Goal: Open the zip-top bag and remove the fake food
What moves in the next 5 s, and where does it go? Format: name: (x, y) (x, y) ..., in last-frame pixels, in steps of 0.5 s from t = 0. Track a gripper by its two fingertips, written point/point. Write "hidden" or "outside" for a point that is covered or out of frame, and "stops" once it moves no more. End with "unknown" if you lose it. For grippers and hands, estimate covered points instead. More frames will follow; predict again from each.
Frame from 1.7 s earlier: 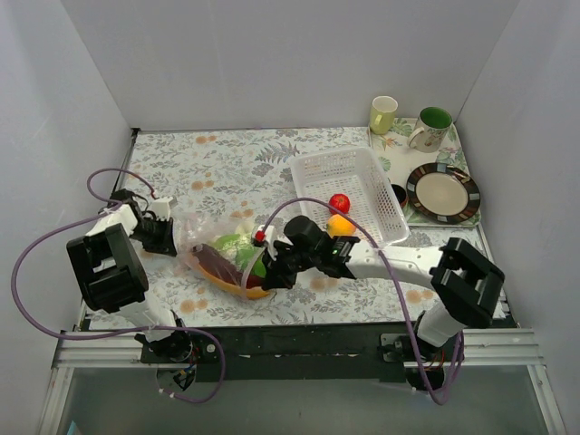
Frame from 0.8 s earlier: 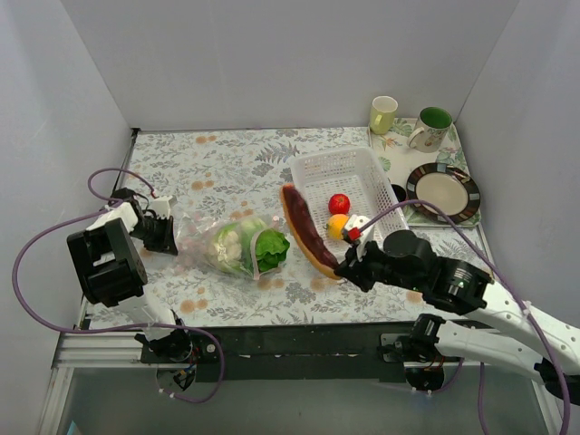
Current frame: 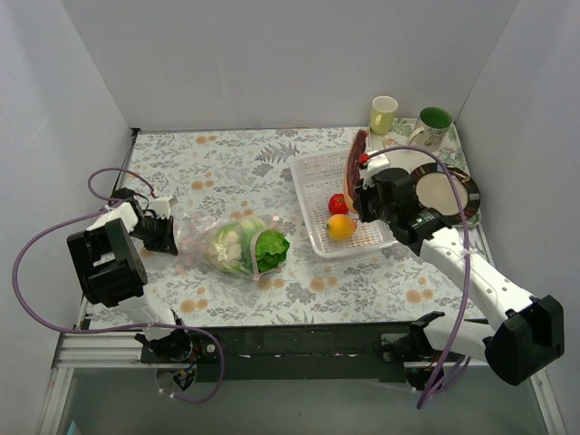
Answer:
long brown and orange fake meat slice: (354, 172) (352, 186) (351, 198) stops
green fake lettuce: (264, 243) (264, 243) (264, 243) (263, 243) (262, 242) (262, 244) (274, 244) hidden hidden (369, 187) (369, 187)
robot's left gripper: (175, 252)/(177, 252) (175, 252)/(177, 252) (175, 252)/(177, 252) (175, 252)/(177, 252) (175, 252)/(176, 253) (175, 252)/(176, 253) (175, 252)/(176, 253) (175, 252)/(176, 253) (175, 252)/(176, 253) (167, 246)/(173, 246) (158, 211)/(174, 212)
robot's right gripper: (356, 203)/(356, 203) (345, 215)/(373, 206) (281, 228)/(303, 204) (265, 250)/(283, 229) (257, 250)/(278, 231) (265, 243)/(265, 243) (278, 235)/(278, 235) (345, 188)/(345, 188) (335, 196)/(365, 181) (277, 240)/(293, 221) (266, 254)/(281, 236)

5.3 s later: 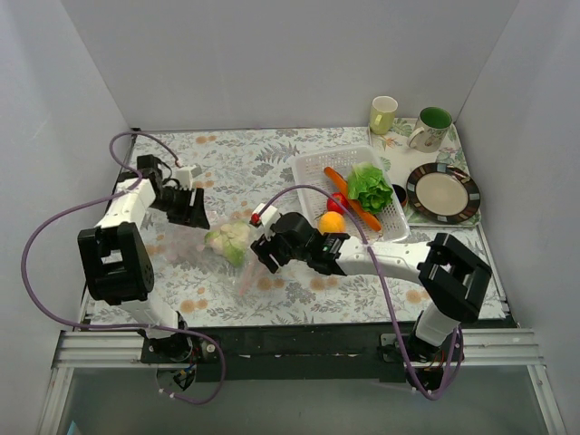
clear zip-top bag: (215, 249) (208, 245) (208, 245) (209, 250) (212, 253) (217, 264) stops
fake cauliflower: (228, 241) (225, 235) (232, 236) (234, 247) (234, 250) (239, 259) (238, 259) (242, 256) stops
robot's left gripper: (196, 225)/(209, 226) (198, 223)/(210, 225) (205, 227)/(216, 229) (213, 235)/(223, 238) (220, 235)/(229, 239) (225, 253)/(231, 256) stops
robot's right gripper: (259, 258)/(273, 240) (250, 269)/(266, 246) (241, 252)/(260, 230) (239, 260)/(253, 233) (244, 259)/(257, 233) (248, 265)/(264, 238) (230, 269)/(243, 239) (255, 241)/(277, 215) (246, 255)/(250, 246) (232, 257)/(246, 228) (238, 267)/(250, 239)

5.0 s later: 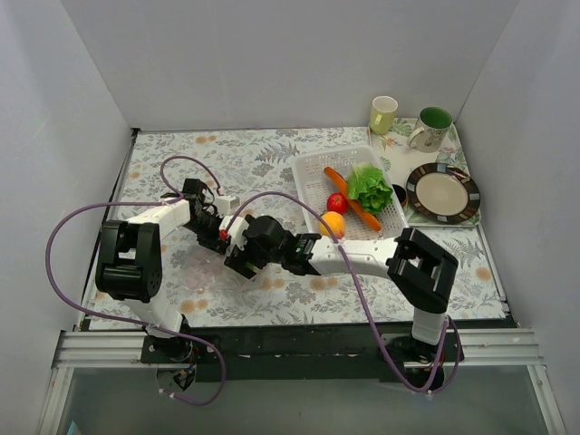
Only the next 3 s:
clear zip-top bag: (218, 264) (222, 266) (235, 275) (241, 271) (250, 259) (240, 245) (222, 240)
fake cauliflower: (241, 254) (245, 255) (262, 265) (273, 256) (297, 243) (331, 211) (353, 228)
robot's left gripper: (223, 253)/(230, 255) (218, 247)/(234, 253) (213, 253)/(224, 257) (214, 254)/(223, 256) (214, 248)/(222, 251) (198, 231)/(207, 233) (173, 221)/(199, 220)
robot's right gripper: (238, 267)/(250, 239) (236, 263)/(243, 246) (252, 271)/(258, 257) (262, 260)/(270, 245) (293, 242)/(304, 227) (329, 200)/(344, 189) (320, 183)/(352, 168)

